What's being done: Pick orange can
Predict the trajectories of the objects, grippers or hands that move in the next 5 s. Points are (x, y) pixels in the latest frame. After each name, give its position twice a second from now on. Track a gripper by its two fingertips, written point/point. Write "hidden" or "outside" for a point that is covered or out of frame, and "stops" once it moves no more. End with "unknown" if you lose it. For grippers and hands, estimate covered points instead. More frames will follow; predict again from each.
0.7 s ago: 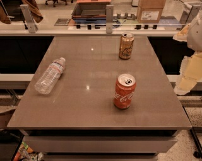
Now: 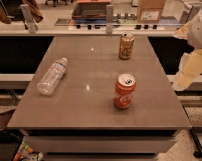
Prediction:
robot gripper: (176, 89)/(173, 35) (161, 74)/(170, 30) (152, 66)/(167, 29) (144, 61)/(163, 29) (138, 58)/(158, 31) (130, 57)/(150, 34) (124, 55)/(144, 34) (121, 53)/(140, 34) (117, 51)/(135, 33) (118, 46)/(129, 34) (117, 44)/(126, 36)

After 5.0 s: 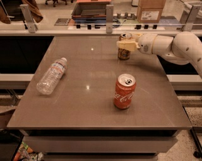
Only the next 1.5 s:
orange can: (125, 46) (124, 46) (125, 42) (125, 36)
robot gripper: (117, 44)/(126, 36) (117, 44)/(125, 36) (117, 40)/(125, 32) (118, 34)/(126, 25)

